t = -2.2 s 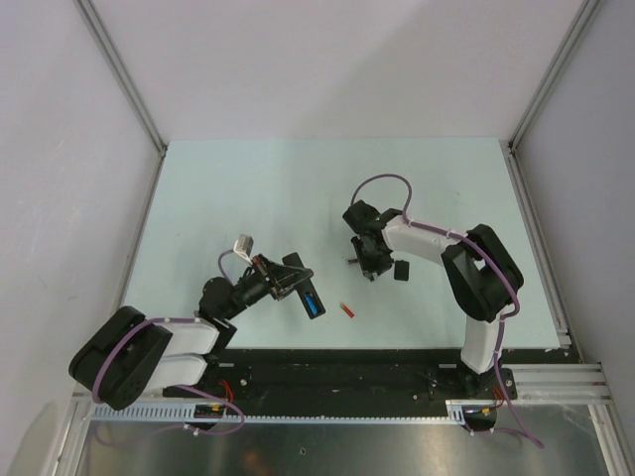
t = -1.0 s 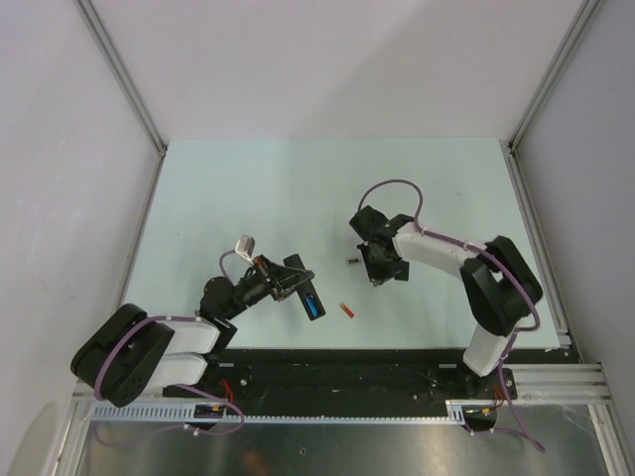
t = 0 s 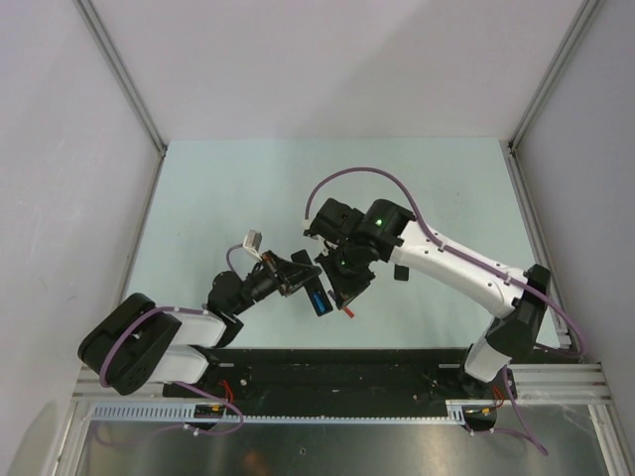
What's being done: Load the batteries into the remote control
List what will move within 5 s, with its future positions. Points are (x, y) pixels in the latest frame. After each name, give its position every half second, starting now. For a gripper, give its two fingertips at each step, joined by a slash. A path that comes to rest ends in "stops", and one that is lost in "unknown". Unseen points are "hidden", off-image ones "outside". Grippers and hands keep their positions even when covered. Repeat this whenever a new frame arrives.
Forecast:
blue-purple battery: (331, 295) (327, 297) (327, 296) (326, 296) (325, 296) (324, 296) (324, 299) (326, 300) (327, 300) (332, 310) (354, 352)
robot's right gripper: (341, 305)/(341, 305) (338, 308)/(338, 308) (340, 306)/(340, 306) (337, 308)/(337, 308) (335, 309)/(335, 309) (332, 306)/(332, 306) (333, 307)/(333, 307) (334, 307)/(334, 307) (333, 307)/(334, 306) (337, 303)/(340, 302) (345, 293)/(348, 292)

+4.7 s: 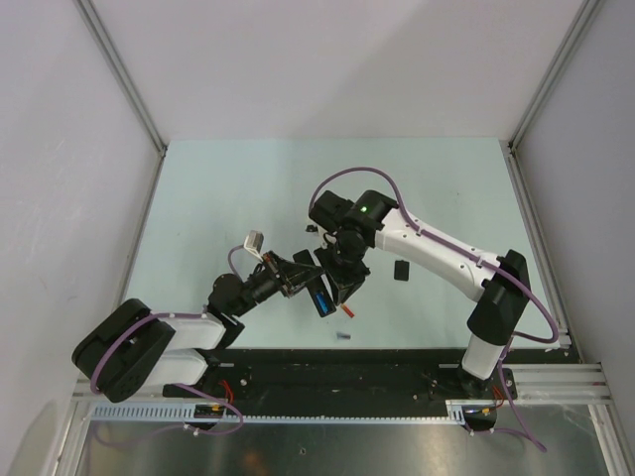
blue-purple battery: (343, 336) (358, 359) stops
robot's right gripper: (337, 303)/(340, 302) (361, 289)/(364, 288) (375, 297)/(382, 295) (345, 278)/(363, 278) (326, 290)/(336, 289) (325, 295)/(333, 294) (327, 295)/(335, 294) (326, 298)/(336, 295) (324, 299)/(334, 297) (327, 296)/(338, 295) (320, 298)/(328, 298)

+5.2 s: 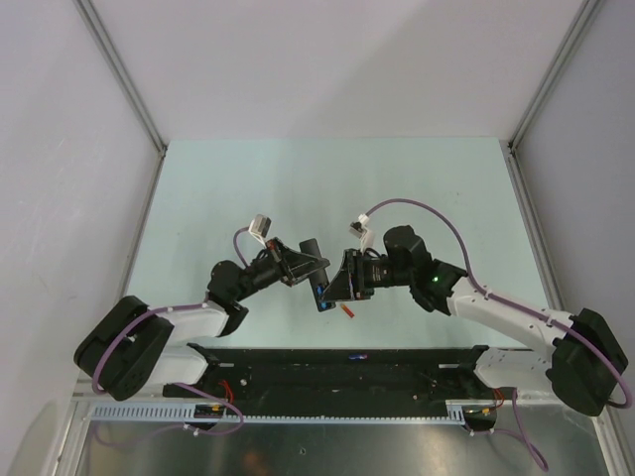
black remote control: (317, 275) (316, 276) (295, 282) (292, 280) (291, 280) (290, 280) (290, 280) (290, 280) (303, 275) (316, 271) (319, 269)
red-orange battery: (346, 309) (346, 309) (346, 309) (346, 309) (346, 309) (346, 309) (346, 309) (346, 309) (341, 300) (335, 290) (331, 288)
blue battery: (321, 297) (321, 298) (302, 299) (300, 299) (299, 299) (298, 299) (298, 299) (298, 299) (310, 295) (322, 290) (325, 288)
robot's left gripper: (328, 260)/(328, 260) (327, 260)/(327, 260) (303, 266)/(303, 265) (298, 262)/(298, 262) (298, 263)/(298, 262) (298, 263)/(297, 262) (297, 263)/(297, 262) (297, 262)/(297, 262) (313, 251)/(313, 250) (328, 255)/(328, 254) (329, 255)/(329, 254)
robot's right gripper: (320, 298)/(325, 297) (320, 293)/(332, 292) (353, 284)/(371, 282) (351, 311)/(365, 305) (349, 316)/(359, 310) (348, 315)/(355, 310) (350, 316)/(355, 312) (353, 314)/(353, 314) (347, 275)/(347, 275) (347, 296)/(347, 296) (337, 297)/(337, 297)

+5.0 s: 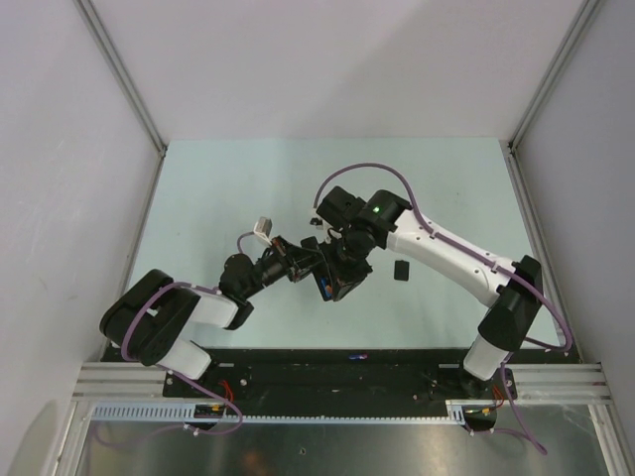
red-orange battery: (330, 289) (333, 287) (331, 287) (331, 287) (332, 286) (332, 286) (335, 287) (334, 284) (332, 281) (333, 277) (333, 275)
robot's left gripper: (329, 255)/(329, 254) (327, 256)/(327, 254) (327, 255)/(327, 254) (327, 255)/(327, 254) (328, 256)/(328, 255) (328, 255)/(328, 254) (328, 255)/(328, 254) (329, 256)/(329, 255) (329, 249)/(328, 248) (331, 242)/(331, 241) (332, 243)/(332, 241)
robot's right gripper: (337, 297)/(337, 297) (340, 294)/(340, 294) (338, 294)/(338, 294) (338, 293)/(338, 293) (337, 290)/(337, 290) (335, 290)/(340, 288) (333, 286)/(342, 283) (328, 271)/(340, 267) (338, 265)/(364, 257) (339, 274)/(350, 260) (336, 287)/(342, 272)

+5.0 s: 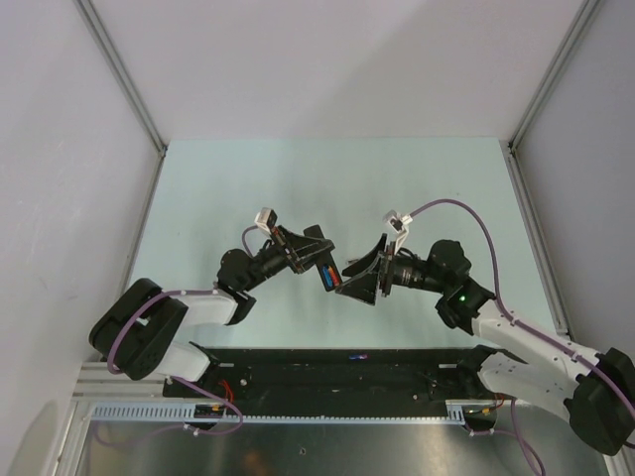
black remote control: (322, 258) (322, 257) (322, 257) (321, 257) (320, 257) (320, 261) (320, 265) (319, 270) (319, 275) (315, 286) (312, 286)
red-orange battery: (333, 275) (333, 274) (333, 274) (332, 274) (331, 274) (331, 279) (330, 285) (329, 292) (329, 294) (324, 305) (322, 306)
blue battery: (327, 277) (327, 276) (327, 276) (326, 276) (326, 276) (325, 281) (324, 286) (324, 293) (323, 295) (319, 305) (317, 307)
robot's left gripper: (332, 243)/(332, 241) (332, 242)/(331, 241) (332, 243)/(332, 241) (332, 242)/(331, 240) (331, 241)/(330, 240) (330, 242)/(329, 241) (330, 251)/(329, 250) (330, 255)/(329, 253) (330, 258)/(329, 257) (325, 271)/(325, 270) (321, 270)/(321, 270)
robot's right gripper: (336, 287)/(342, 272) (334, 282)/(340, 270) (333, 282)/(338, 270) (331, 281)/(335, 273) (330, 282)/(332, 276) (328, 281)/(329, 280) (330, 274)/(333, 275) (318, 285)/(322, 284) (322, 281)/(332, 280) (374, 259)/(402, 262) (390, 273)/(419, 277)

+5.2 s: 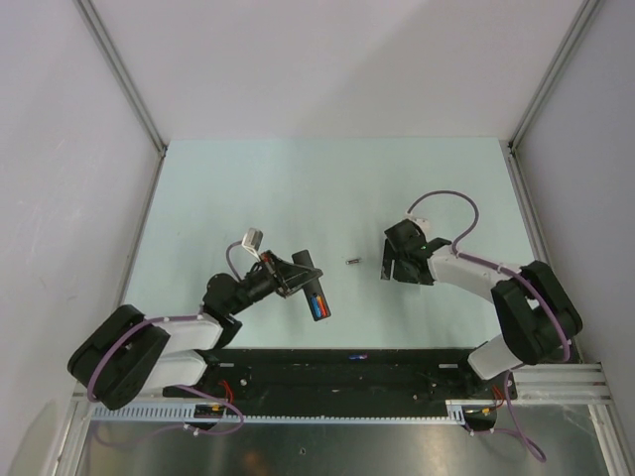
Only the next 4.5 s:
black remote control: (312, 286) (310, 284) (311, 281) (312, 279) (314, 277) (325, 274) (335, 271) stops
red-orange battery: (321, 305) (321, 303) (322, 301) (323, 299) (325, 297) (335, 292) (343, 288) hidden hidden hidden
blue battery: (316, 307) (315, 305) (316, 303) (317, 301) (319, 299) (330, 294) (339, 290) (340, 292) (340, 293) hidden
black battery cover: (402, 271) (402, 271) (402, 273) (402, 276) (402, 279) (387, 280) (368, 282) (352, 290) stops
robot's left gripper: (321, 270)/(321, 269) (319, 267)/(319, 267) (320, 268)/(320, 267) (321, 266)/(321, 266) (322, 265)/(322, 264) (334, 257)/(334, 256) (344, 258)/(344, 257) stops
robot's right gripper: (389, 276)/(417, 279) (395, 271)/(413, 273) (396, 270)/(408, 271) (393, 271)/(407, 272) (394, 277)/(405, 277) (380, 261)/(392, 259) (362, 286)/(374, 282) (348, 294)/(360, 289) stops

